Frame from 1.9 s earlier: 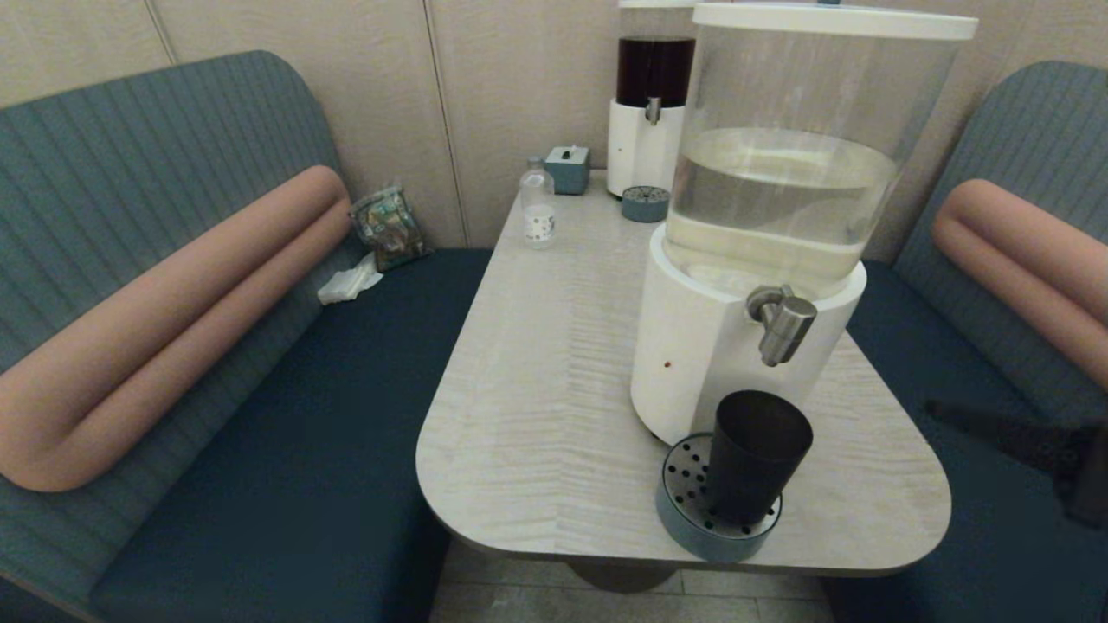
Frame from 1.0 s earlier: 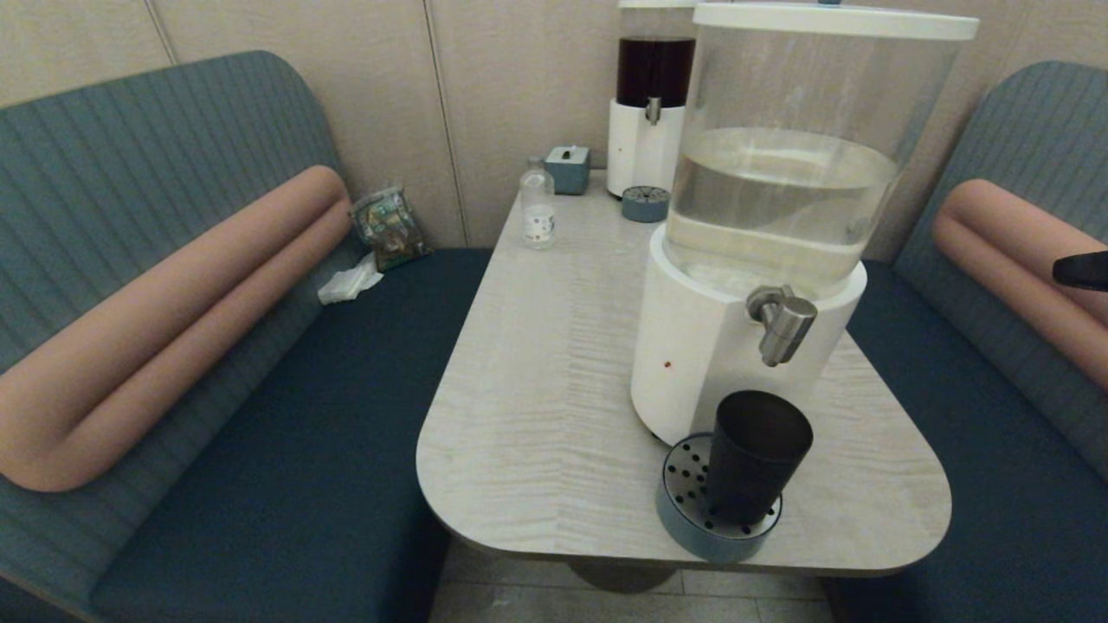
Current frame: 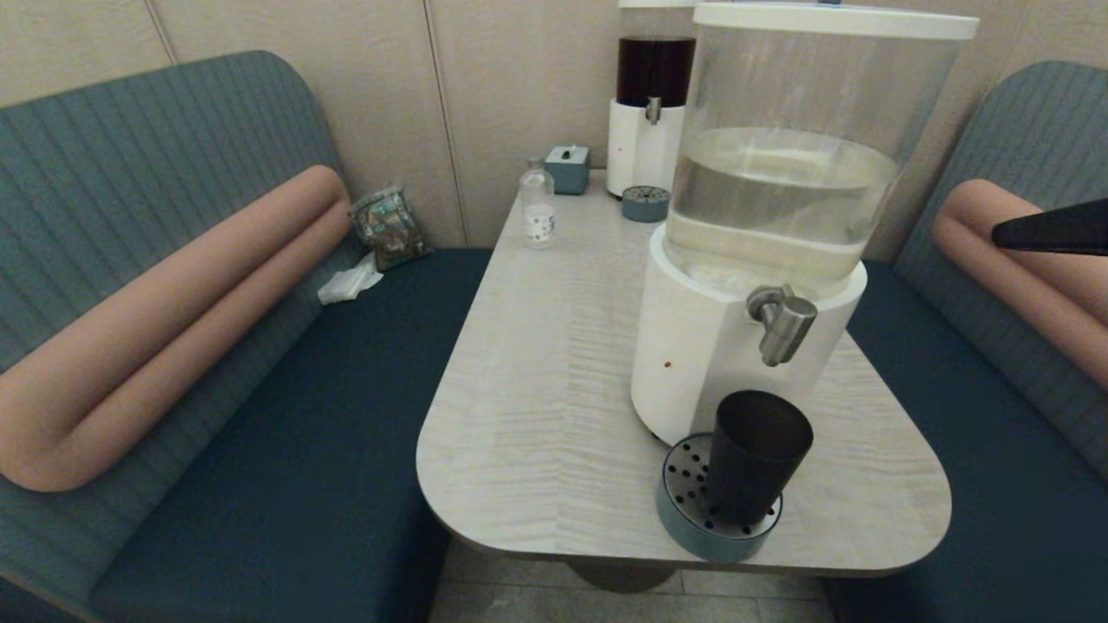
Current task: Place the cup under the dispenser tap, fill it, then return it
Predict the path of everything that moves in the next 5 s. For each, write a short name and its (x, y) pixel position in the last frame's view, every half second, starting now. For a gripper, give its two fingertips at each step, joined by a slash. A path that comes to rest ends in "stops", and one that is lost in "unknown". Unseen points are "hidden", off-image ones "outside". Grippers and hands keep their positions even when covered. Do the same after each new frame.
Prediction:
metal dispenser tap: (784, 324) (784, 324) (784, 324) (784, 324) (784, 324) (784, 324) (784, 324) (783, 323) (778, 320) (770, 318) (762, 314)
robot's right gripper: (984, 218)/(985, 220) (908, 226)/(910, 227) (866, 243)/(868, 244) (822, 268)/(825, 268) (810, 277)/(812, 277) (813, 264)/(815, 265) (804, 280)/(807, 280) (787, 277)/(789, 278) (773, 278)/(775, 279) (763, 280)/(765, 281) (753, 270)/(755, 270)

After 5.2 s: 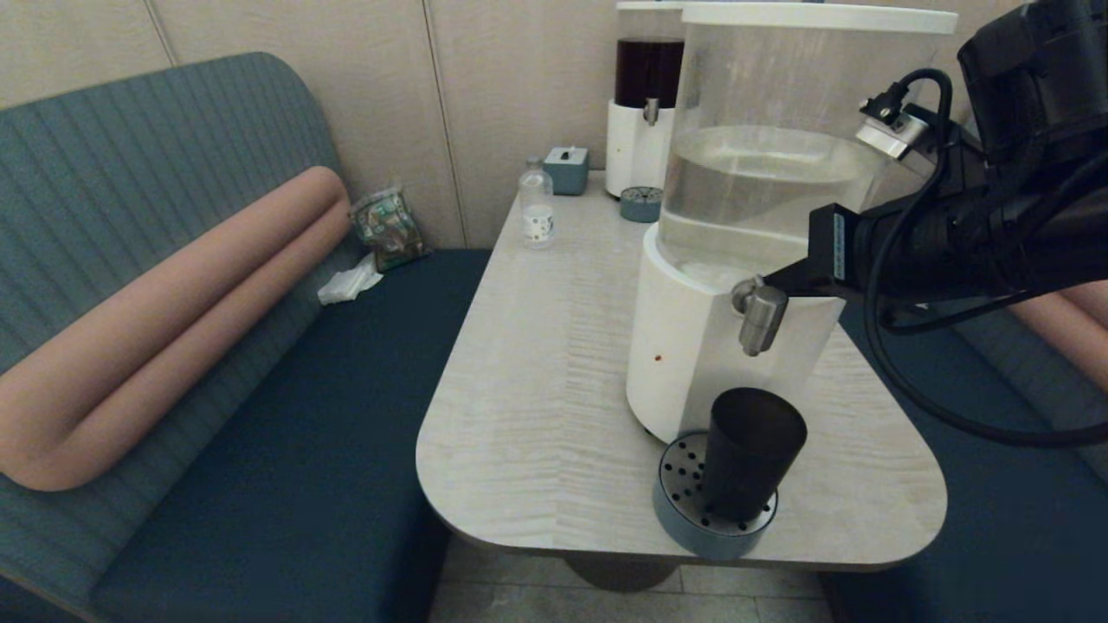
robot's right gripper: (754, 274)/(756, 275) (767, 281)/(769, 282) (776, 270)/(778, 271) (771, 270)/(772, 270) (764, 264)/(766, 265) (758, 268)/(760, 269) (753, 270)/(755, 270) (748, 271)/(750, 272) (744, 273)/(746, 273) (734, 273)/(735, 274) (736, 277)/(737, 277)

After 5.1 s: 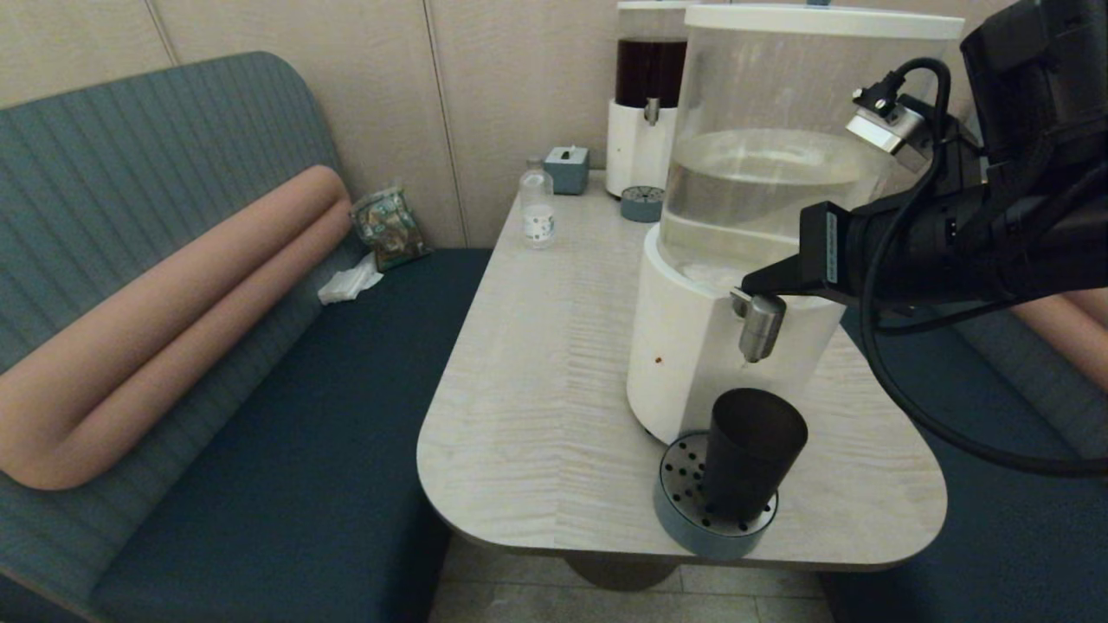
robot's right gripper: (739, 276)/(741, 277) (761, 267)/(763, 268) (786, 262)/(787, 262) (843, 288)/(845, 289) (840, 269)/(842, 270) (767, 262)/(769, 263) (755, 291)/(758, 291) (723, 297)/(726, 297) (711, 295)/(714, 295) (714, 286)/(717, 286) (720, 284)/(722, 284)

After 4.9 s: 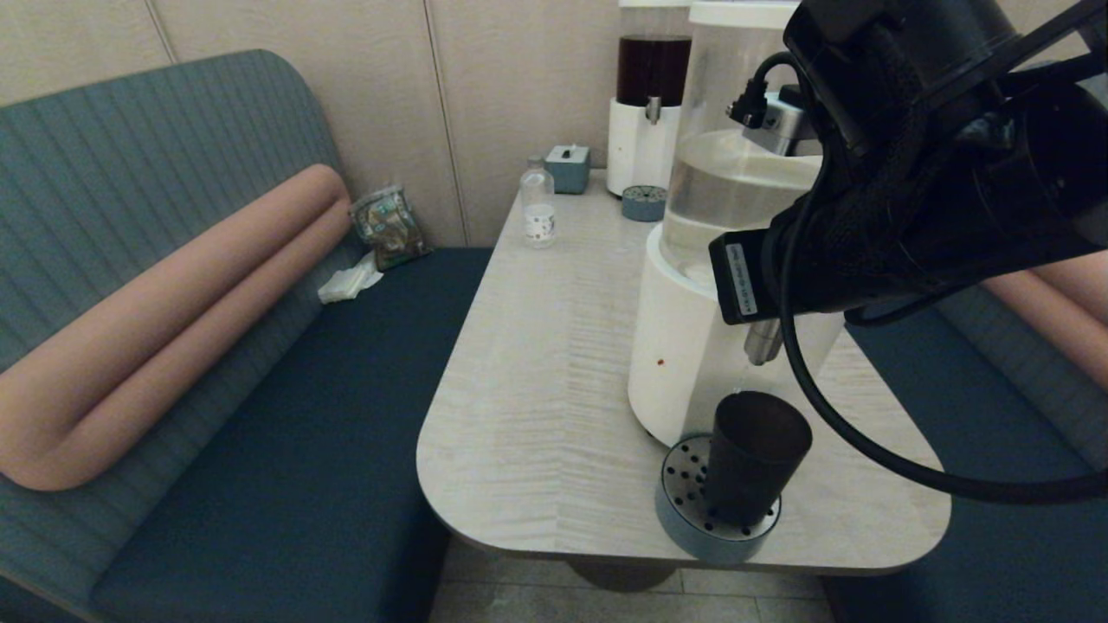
robot's right gripper: (719, 284)/(722, 284) (722, 283)/(724, 283) (729, 282)/(731, 281) (737, 283)/(739, 283) (740, 282)/(743, 282) (742, 282)/(745, 281) (746, 280)/(749, 280) (748, 278)/(751, 278) (751, 279)/(754, 278) (753, 278)/(756, 277) (725, 258)/(727, 258)

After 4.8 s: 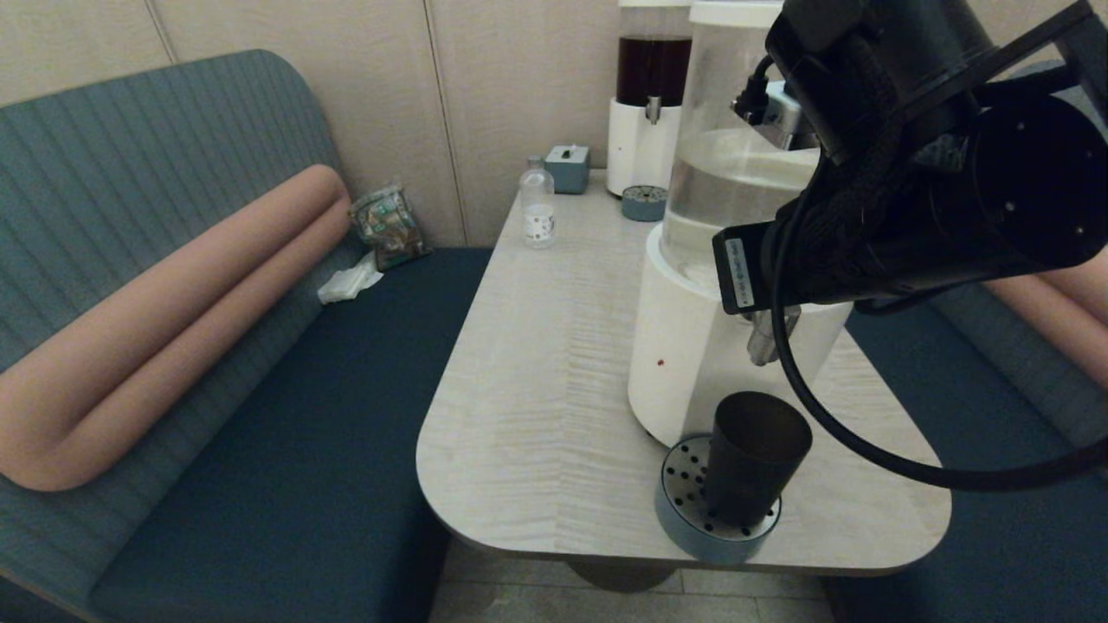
robot's right gripper: (737, 267)/(740, 267) (719, 247)/(722, 246) (757, 215)/(760, 215) (871, 186)/(874, 187) outside outside outside outside outside outside outside

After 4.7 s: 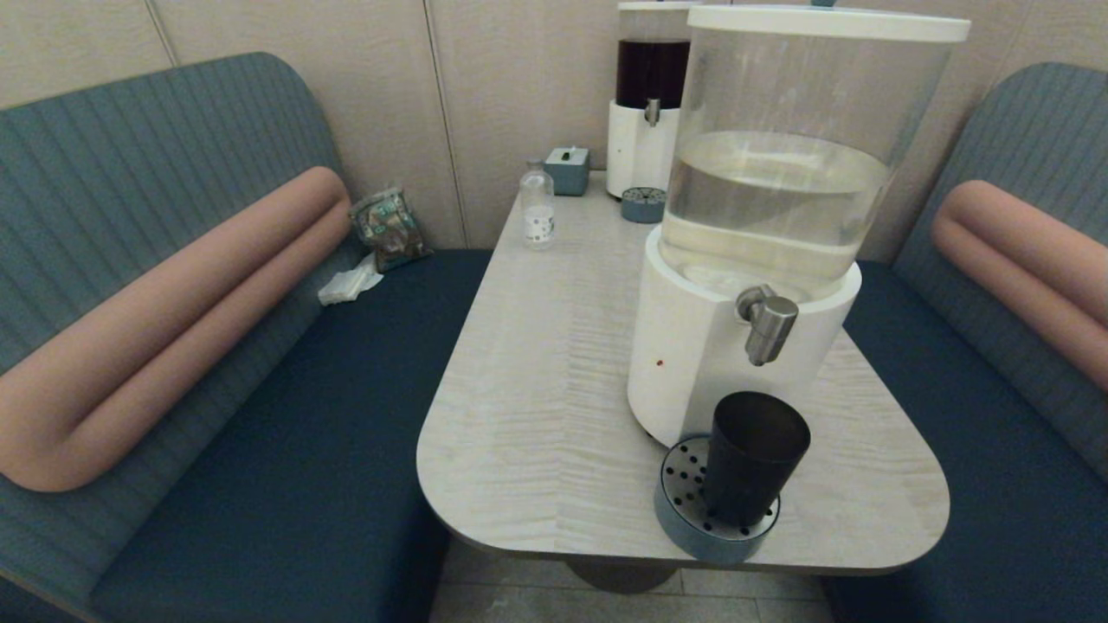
robot's left gripper: outside outside (87, 415)/(88, 415) (358, 323)/(367, 333) (445, 344)/(477, 401) (544, 412)/(579, 505) (613, 423)/(661, 522) (655, 426)/(712, 521) (677, 430)/(738, 525) (687, 426)/(747, 515) (692, 420)/(753, 505)

